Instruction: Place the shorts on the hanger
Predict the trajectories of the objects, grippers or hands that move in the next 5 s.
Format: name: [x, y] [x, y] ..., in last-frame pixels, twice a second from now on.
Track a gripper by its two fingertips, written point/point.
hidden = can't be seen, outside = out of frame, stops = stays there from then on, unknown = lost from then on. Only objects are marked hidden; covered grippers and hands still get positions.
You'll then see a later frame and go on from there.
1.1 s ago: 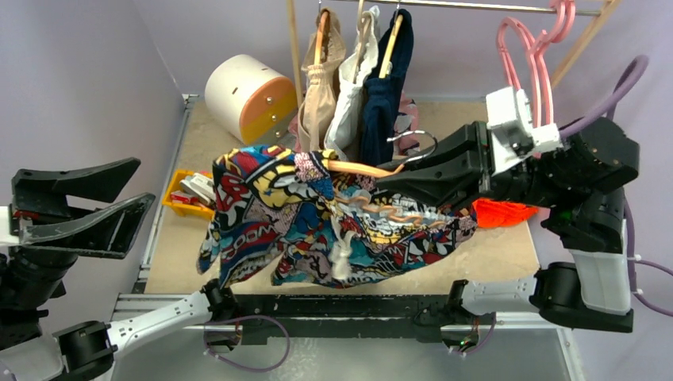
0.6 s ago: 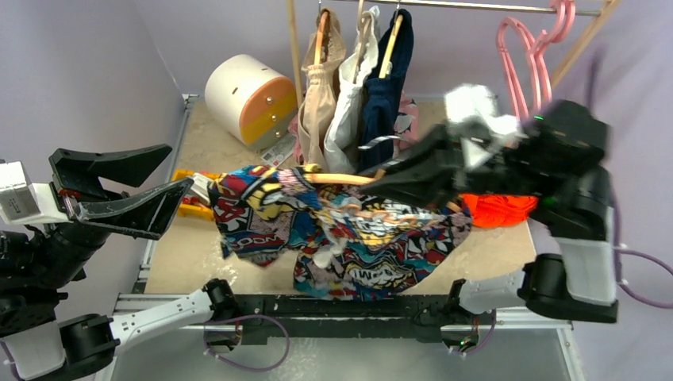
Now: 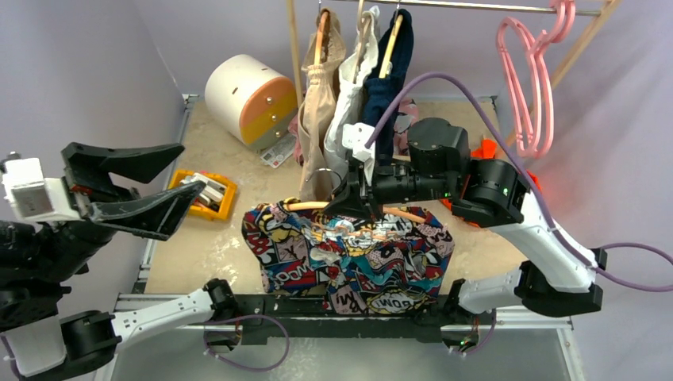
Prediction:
colorful comic-print shorts: [349, 256] [357, 259] [358, 262] [359, 264] [359, 266] [359, 267] [365, 266] [380, 259] [397, 252] [412, 243] [416, 230]
wooden hanger with metal hook: [342, 208] [355, 213] [354, 216] [353, 220] [351, 222] [350, 223] [356, 220] [378, 207] [406, 192] [431, 178] [444, 168]
robot's left gripper: [183, 145]/[203, 179] [292, 177]/[303, 213] [322, 195]/[326, 230] [333, 222]/[333, 226] [332, 224]/[332, 229] [331, 225]/[331, 231] [327, 208]/[328, 232] [294, 179]/[304, 214] [297, 173]/[311, 204] [297, 182]/[310, 211] [305, 190]/[319, 215]
robot's right gripper: [324, 206]/[324, 204] [342, 210]/[343, 207] [340, 215]/[340, 213] [342, 220]/[342, 218] [349, 234]/[349, 217] [341, 228]/[342, 219] [339, 223]/[339, 220] [377, 194]/[378, 192] [400, 187]/[402, 186] [420, 158]/[423, 157] [435, 144]/[438, 143]

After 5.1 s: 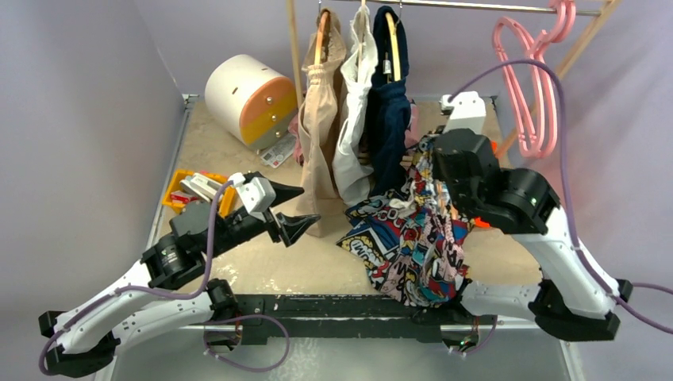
colorful comic-print shorts: [416, 228] [432, 213] [466, 155] [451, 161] [442, 162] [441, 149] [437, 139] [436, 130] [436, 117] [436, 110] [435, 111]
wooden hanger with metal hook: [446, 166] [463, 139] [504, 112] [473, 105] [464, 102] [463, 87] [458, 74] [457, 64] [461, 54] [461, 47] [457, 47]
robot's left gripper: [305, 190]/[320, 214] [296, 183]/[315, 203] [292, 180]/[311, 199] [286, 182]/[307, 200] [273, 186]/[296, 200] [256, 183]/[280, 193] stops
robot's right gripper: [442, 146]/[445, 146] [468, 117]/[471, 117] [512, 68]/[515, 69] [461, 91]/[464, 91] [470, 80]/[473, 80] [461, 70]/[464, 71] [456, 54]/[458, 54] [456, 50]/[458, 49] [456, 37]/[458, 37] [458, 30]/[460, 30] [452, 35]/[454, 35]

